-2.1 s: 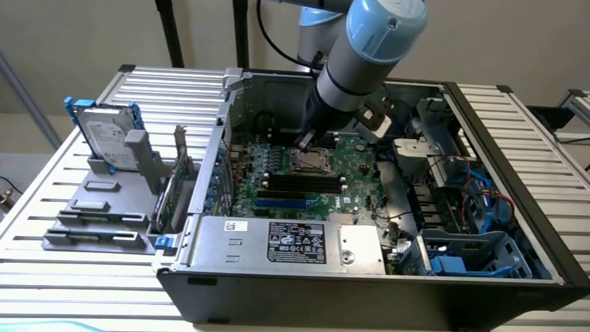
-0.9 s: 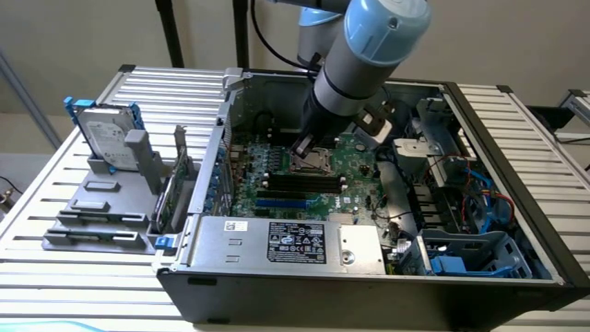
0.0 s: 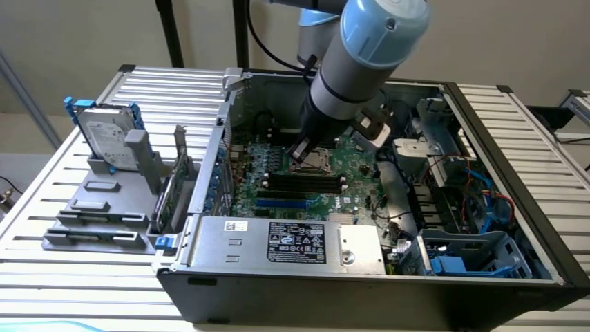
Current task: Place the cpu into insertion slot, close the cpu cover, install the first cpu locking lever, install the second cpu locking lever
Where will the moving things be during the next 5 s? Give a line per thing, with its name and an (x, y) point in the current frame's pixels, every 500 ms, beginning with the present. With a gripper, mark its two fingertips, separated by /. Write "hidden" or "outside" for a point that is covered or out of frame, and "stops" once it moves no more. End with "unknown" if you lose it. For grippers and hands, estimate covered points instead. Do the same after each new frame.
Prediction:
gripper: (302, 157)/(302, 157) (299, 160)/(299, 160) (298, 161)/(298, 161) (296, 162)/(296, 162) (295, 163)/(295, 162) (294, 164)/(294, 164) (291, 165)/(291, 165) (290, 167)/(290, 166) (289, 168)/(289, 168) stops

